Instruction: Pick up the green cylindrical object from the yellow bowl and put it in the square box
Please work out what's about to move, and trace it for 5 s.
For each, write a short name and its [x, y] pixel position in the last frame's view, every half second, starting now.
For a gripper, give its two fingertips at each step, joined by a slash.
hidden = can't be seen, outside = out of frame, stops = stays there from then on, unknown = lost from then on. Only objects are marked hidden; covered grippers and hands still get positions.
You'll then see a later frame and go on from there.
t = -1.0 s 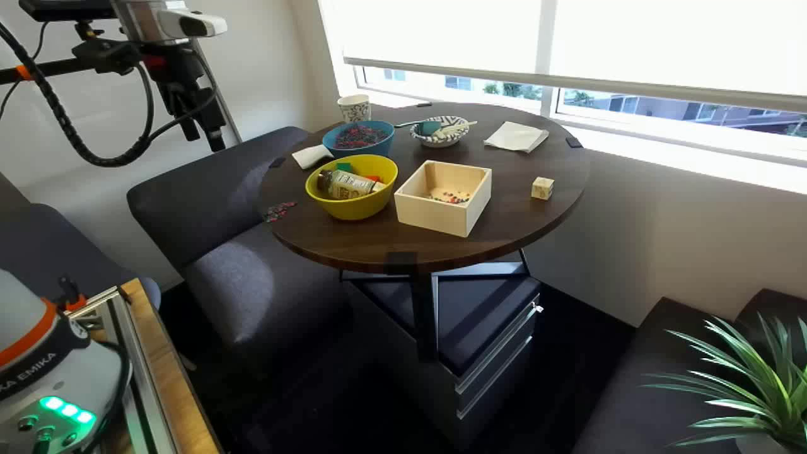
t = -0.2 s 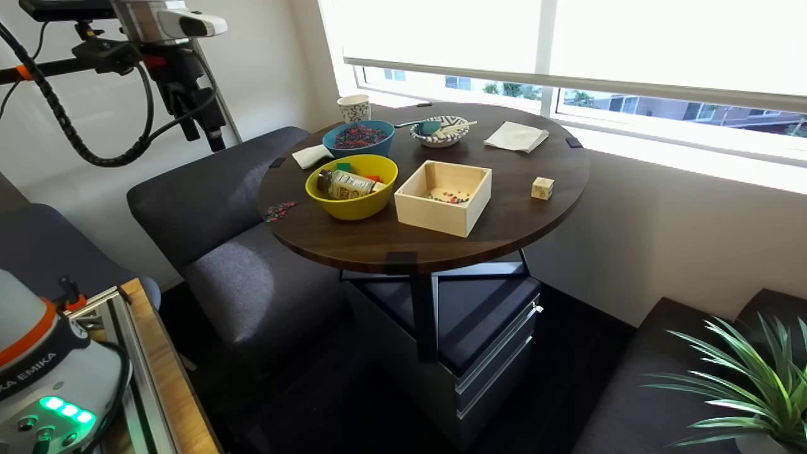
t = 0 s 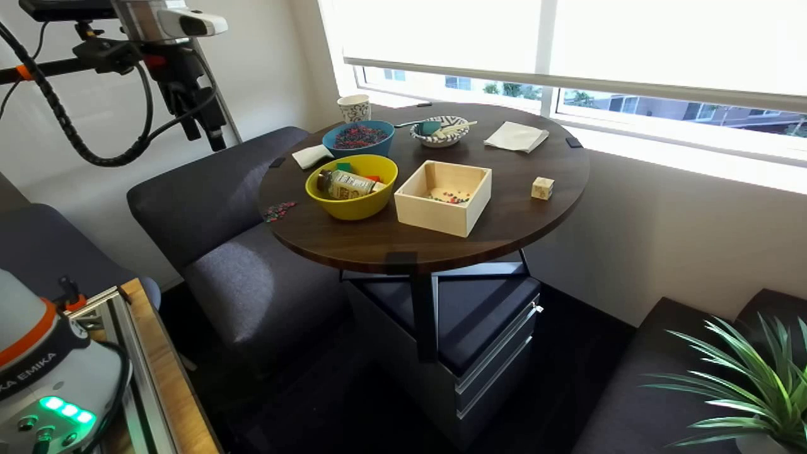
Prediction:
gripper: [220, 149]/[196, 140] [260, 116]/[246, 106] [283, 106]/[254, 101] [282, 104]/[254, 99] [289, 103]/[260, 99] [298, 104]/[267, 100] [306, 101]/[267, 101] [322, 127]/[280, 128] [342, 137]/[299, 138] [355, 138]/[311, 142] [356, 156]/[315, 158]

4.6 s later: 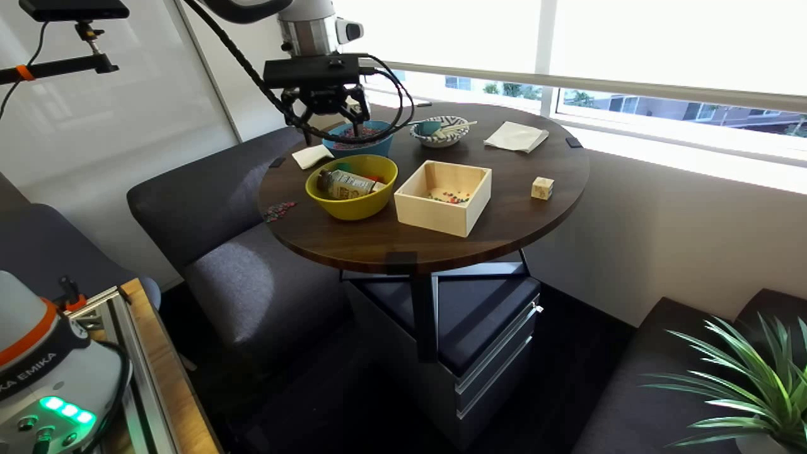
green cylindrical block: [345, 172] [348, 171] [351, 170] [356, 170] [361, 169] [363, 169] [363, 169] [364, 166] [365, 161] [395, 168] [428, 178]
gripper: [355, 141]/[311, 144] [357, 159]/[317, 161] [364, 166]/[326, 168] [366, 165]/[334, 168] [364, 164]/[339, 166] [367, 156]/[341, 158] [371, 160]/[347, 161] [368, 169]/[352, 169] [370, 160]/[356, 161] [387, 126]/[372, 127] [408, 113]/[393, 113]

